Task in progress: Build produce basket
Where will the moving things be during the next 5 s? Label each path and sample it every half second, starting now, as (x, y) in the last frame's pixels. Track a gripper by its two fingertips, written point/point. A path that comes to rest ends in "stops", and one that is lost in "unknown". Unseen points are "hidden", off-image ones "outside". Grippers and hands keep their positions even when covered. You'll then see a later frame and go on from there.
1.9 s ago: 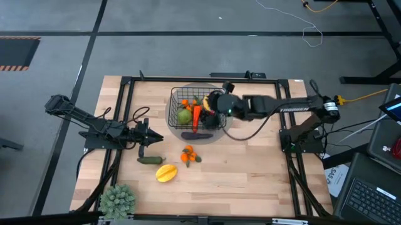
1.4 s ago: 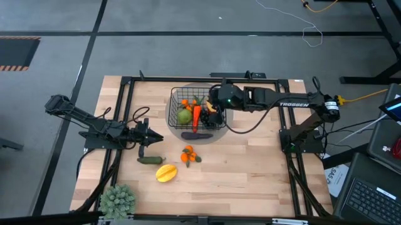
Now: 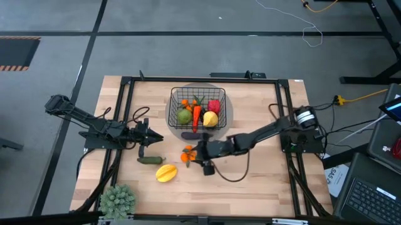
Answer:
tangerine cluster with leaves: (189, 155) (189, 155) (187, 157) (184, 159) (183, 154) (191, 117) (197, 106) (200, 108) stops
robot's right gripper: (191, 160)/(190, 151) (191, 161)/(191, 152) (190, 159)/(190, 150) (190, 155)/(190, 154) (182, 159)/(182, 159) (192, 121)/(192, 121) (198, 107)/(199, 106) (196, 109)/(197, 102) (206, 149)/(206, 142) (191, 158)/(190, 151) (198, 142)/(200, 136)

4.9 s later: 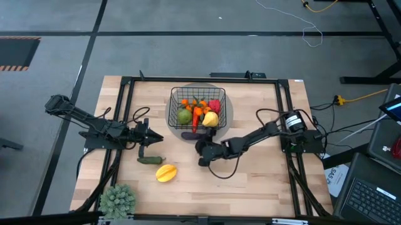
purple eggplant: (196, 136) (196, 136) (194, 136) (193, 138) (193, 139) (192, 139) (188, 147) (180, 150) (186, 137) (200, 114) (214, 102)
round gray mat: (199, 113) (199, 113) (198, 114) (197, 116) (196, 118) (196, 120) (197, 125) stops
robot's right gripper: (195, 145)/(197, 139) (197, 140)/(199, 135) (197, 141)/(198, 135) (195, 147)/(196, 141) (196, 146)/(198, 140) (197, 143)/(198, 139) (191, 150)/(191, 149) (185, 150)/(185, 149) (191, 138)/(191, 137) (206, 116)/(206, 116) (217, 104)/(217, 104)

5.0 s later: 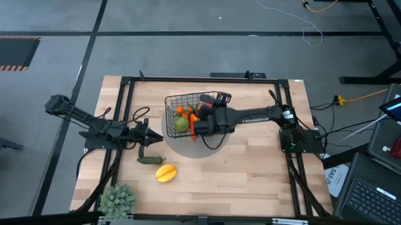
robot's left gripper: (163, 138)/(163, 139) (163, 138)/(163, 139) (164, 136)/(164, 138) (167, 142)/(167, 143) (169, 129)/(169, 131) (169, 130)/(169, 131) (169, 132)/(169, 133) (169, 132)/(169, 133) (169, 132)/(169, 133) (170, 132)/(171, 133) (163, 129)/(164, 131)
robot's right gripper: (217, 104)/(217, 104) (207, 104)/(207, 103) (206, 100)/(206, 99) (205, 99)/(206, 98) (205, 99)/(206, 98) (205, 100)/(205, 99) (202, 102)/(204, 98) (205, 110)/(208, 101) (217, 145)/(218, 136) (232, 168)/(229, 158) (236, 162)/(235, 152)

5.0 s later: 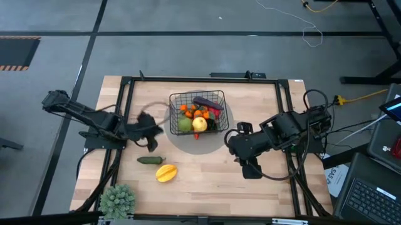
yellow starfruit: (166, 173) (167, 173) (180, 175) (186, 177) (192, 179) (192, 179) (192, 179) (191, 184) (188, 181) stops
robot's left gripper: (163, 129)/(164, 131) (152, 170)/(152, 171) (175, 168)/(175, 169) (181, 171)/(181, 173) (172, 170)/(172, 172) (168, 162)/(168, 164) (169, 158)/(169, 160) (169, 158)/(169, 160) (169, 158)/(169, 159) stops
robot's right gripper: (236, 162)/(235, 152) (236, 162)/(235, 152) (236, 162)/(234, 152) (235, 161)/(234, 151) (216, 166)/(217, 157) (198, 170)/(198, 161) (194, 175)/(194, 167) (194, 180)/(193, 172) (189, 169)/(190, 161) (190, 176)/(190, 168) (191, 181)/(190, 173)

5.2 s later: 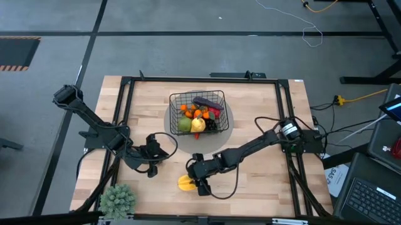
yellow starfruit: (188, 182) (194, 158) (200, 134) (199, 121) (196, 112) (195, 108) stops
green cucumber: (151, 160) (151, 160) (151, 160) (151, 160) (151, 160) (151, 160) (151, 160) (151, 160) (151, 160) (151, 160) (162, 163)
robot's left gripper: (169, 155)/(169, 157) (169, 155)/(169, 157) (169, 155)/(169, 157) (170, 154)/(170, 155) (170, 153)/(170, 155) (170, 153)/(170, 155) (170, 152)/(170, 154) (170, 152)/(170, 154) (170, 152)/(170, 154) (156, 160)/(156, 162) (141, 159)/(141, 161)
robot's right gripper: (190, 183)/(189, 175) (189, 178)/(189, 177) (201, 141)/(201, 141) (197, 115)/(197, 114) (190, 113)/(193, 105) (198, 135)/(200, 126) (184, 141)/(185, 133) (184, 132)/(186, 124) (189, 122)/(192, 113) (212, 125)/(217, 117) (211, 134)/(215, 125)

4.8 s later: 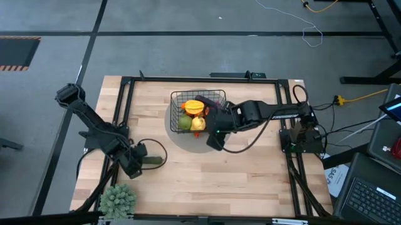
green cucumber: (151, 160) (178, 167) (190, 169) stops
robot's left gripper: (140, 161)/(140, 162) (165, 158)/(166, 160) (179, 166)/(179, 167) (170, 146)/(170, 148) (162, 137)/(162, 139) (158, 136)/(158, 137) stops
robot's right gripper: (211, 131)/(215, 122) (210, 135)/(214, 126) (210, 136)/(213, 127) (209, 138)/(213, 129) (209, 137)/(213, 128) (209, 133)/(213, 124) (209, 132)/(212, 122) (199, 132)/(202, 122) (194, 140)/(197, 132) (190, 160)/(192, 152) (188, 172)/(190, 164)

